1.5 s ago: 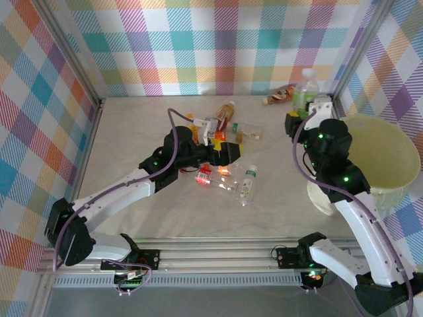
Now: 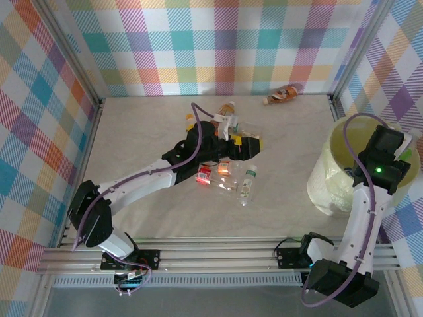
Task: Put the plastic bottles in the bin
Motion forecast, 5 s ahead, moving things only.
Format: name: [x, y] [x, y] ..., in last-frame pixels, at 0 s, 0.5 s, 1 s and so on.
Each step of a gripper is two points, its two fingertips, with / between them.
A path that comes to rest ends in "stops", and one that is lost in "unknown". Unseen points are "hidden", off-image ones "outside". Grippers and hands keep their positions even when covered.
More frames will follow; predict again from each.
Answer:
green-label bottle: [395, 160] hidden hidden hidden hidden hidden [366, 180] stops
clear bottle with white cap and green band: [247, 186] [247, 186] [247, 186] [247, 186] [247, 186] [248, 186] [249, 186] [253, 188] [254, 185] [255, 173] [257, 155]
cola bottle with red label and cap: [211, 178] [211, 178] [211, 178] [211, 178] [211, 179] [211, 179] [211, 179] [210, 181] [208, 182] [205, 185] [204, 188]
robot's left gripper: [246, 140]/[262, 143] [244, 141]/[261, 145] [232, 141]/[251, 143] [212, 144]/[233, 144] [193, 151]/[216, 146] [186, 156]/[208, 149] [190, 156]/[212, 149] [191, 158]/[212, 151] [192, 160]/[213, 153] [193, 163]/[215, 156] [188, 178]/[207, 166]
robot's right gripper: [381, 159]/[400, 168] [381, 160]/[407, 175] [346, 135]/[372, 147] [274, 119]/[301, 120] [244, 137]/[267, 139] [240, 168]/[262, 174] [242, 182]/[263, 188] [243, 183]/[261, 188] [246, 184]/[259, 185] [245, 167]/[258, 168] [246, 150]/[260, 148]

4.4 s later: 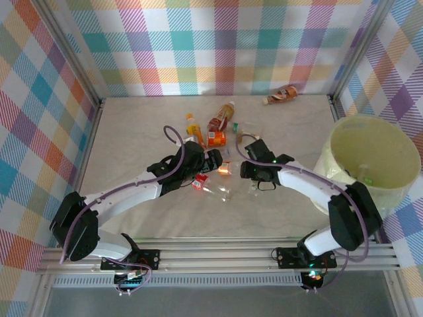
clear bottle with white cap and green band: [254, 177] [257, 158] [269, 137] [305, 120] [343, 123] [360, 127] hidden [369, 157] [353, 163] [352, 163] hidden
robot's left gripper: [195, 162]/[216, 156] [188, 177]/[208, 166] [189, 178]/[207, 165] [189, 177]/[208, 166] [192, 174]/[212, 163] [205, 167]/[225, 160] [225, 152]/[244, 150] [221, 153]/[240, 150] [214, 155]/[234, 152] [198, 166]/[218, 157] [177, 179]/[194, 165]
robot's right gripper: [246, 171]/[259, 172] [246, 152]/[259, 151] [253, 136]/[268, 133] [294, 112]/[312, 112] [334, 111]/[354, 115] [365, 121]/[384, 129] [378, 135]/[393, 147] [390, 135]/[393, 153] [382, 127]/[382, 155] [355, 110]/[365, 134] [275, 109]/[294, 112]

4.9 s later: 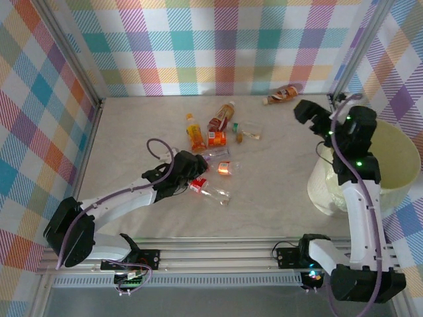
cola bottle with red label and cap: [204, 188] [204, 188] [204, 188] [204, 189] [213, 176] [217, 168] [220, 162] [223, 156] [260, 133] [306, 104] [354, 100]
robot's left gripper: [181, 176]/[200, 163] [179, 182]/[193, 165] [188, 187]/[198, 171] [188, 186]/[196, 176] [196, 171]/[205, 163] [212, 134]/[222, 133] [223, 135]/[231, 139] [224, 135]/[232, 139] [219, 133]/[234, 139] [198, 135]/[218, 133] [195, 139]/[216, 134]
robot's right gripper: [300, 103]/[318, 114] [228, 140]/[246, 131] [219, 160]/[236, 151] [225, 154]/[244, 145] [224, 158]/[242, 149] [215, 163]/[230, 152] [212, 166]/[223, 153] [213, 162]/[218, 155] [223, 152]/[233, 146] [281, 112]/[297, 109] [354, 100]/[373, 104]

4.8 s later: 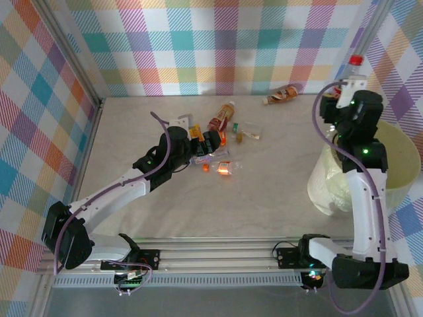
clear bottle with white cap and green band: hidden hidden [362, 169] hidden hidden hidden hidden hidden hidden [344, 166] [344, 166]
cola bottle with red label and cap: [342, 96] [371, 104] [391, 108] [376, 119] [361, 130] [353, 143] [353, 157] [355, 162] [357, 166] [358, 170] [358, 170]
bin with yellow liner: [365, 165] [379, 176] [375, 175] [369, 173] [363, 171] [359, 170] stops
robot's left gripper: [196, 139]/[217, 135] [194, 141]/[216, 136] [194, 143]/[215, 138] [194, 144]/[216, 140] [194, 146]/[216, 141] [191, 147]/[213, 143] [186, 149]/[208, 142] [175, 157]/[196, 147] [169, 163]/[189, 151] [160, 171]/[179, 157] [161, 174]/[179, 159]
robot's right gripper: [329, 97]/[347, 97] [358, 106]/[376, 110] [379, 106]/[399, 112] [360, 140]/[378, 147] [339, 134]/[354, 141] [337, 139]/[357, 147] [335, 131]/[363, 142] [282, 117]/[304, 119] [226, 115]/[247, 114] [219, 161]/[230, 146] [217, 186]/[222, 168]

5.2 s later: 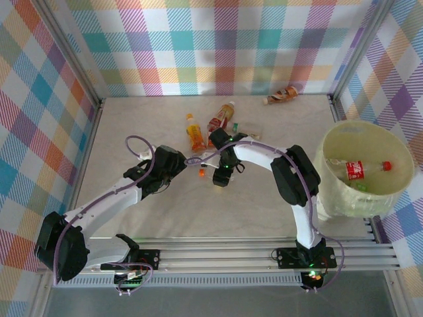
small clear bottle with orange cap: [218, 175] [221, 163] [233, 152] [282, 144] [331, 137] hidden hidden hidden hidden [369, 184] [369, 186]
robot's left gripper: [161, 175]/[179, 160] [164, 172]/[182, 158] [176, 157]/[193, 148] [203, 148]/[219, 144] [212, 144]/[228, 140] [212, 143]/[228, 138] [214, 143]/[230, 137] [213, 145]/[229, 139] [209, 145]/[227, 139] [194, 150]/[212, 142] [184, 159]/[204, 150]
robot's right gripper: [218, 183]/[222, 168] [217, 175]/[220, 165] [220, 155]/[227, 146] [259, 124]/[270, 120] [316, 122]/[331, 122] [370, 146]/[387, 150] [384, 160]/[405, 168] [381, 164]/[415, 178] [338, 138]/[370, 150] [262, 110]/[288, 112] [231, 115]/[253, 117]

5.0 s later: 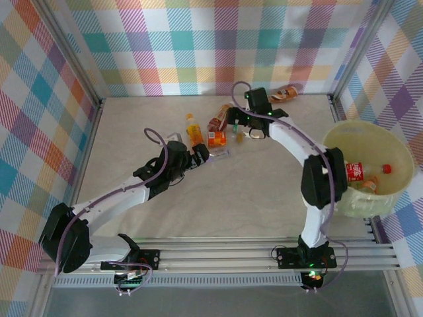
clear square bottle with green band: [247, 131] [247, 131] [246, 130] [247, 129] [255, 125] [253, 124] [262, 116] [311, 111] [344, 123] [360, 138] [357, 145]
robot's left gripper: [184, 159]/[204, 150] [180, 164]/[200, 154] [181, 162]/[200, 153] [184, 161]/[203, 153] [192, 158]/[210, 151] [207, 155]/[222, 150] [225, 143]/[240, 143] [242, 142]/[257, 150] [240, 142]/[256, 149] [230, 141]/[249, 145] [225, 142]/[245, 145]
robot's right gripper: [231, 116]/[253, 118] [244, 126]/[261, 115] [248, 142]/[257, 127] [248, 141]/[254, 130] [253, 138]/[260, 130] [246, 138]/[257, 133] [254, 130]/[267, 127] [299, 125]/[316, 124] [337, 140]/[355, 143] [346, 148]/[364, 153] [333, 146]/[357, 155]

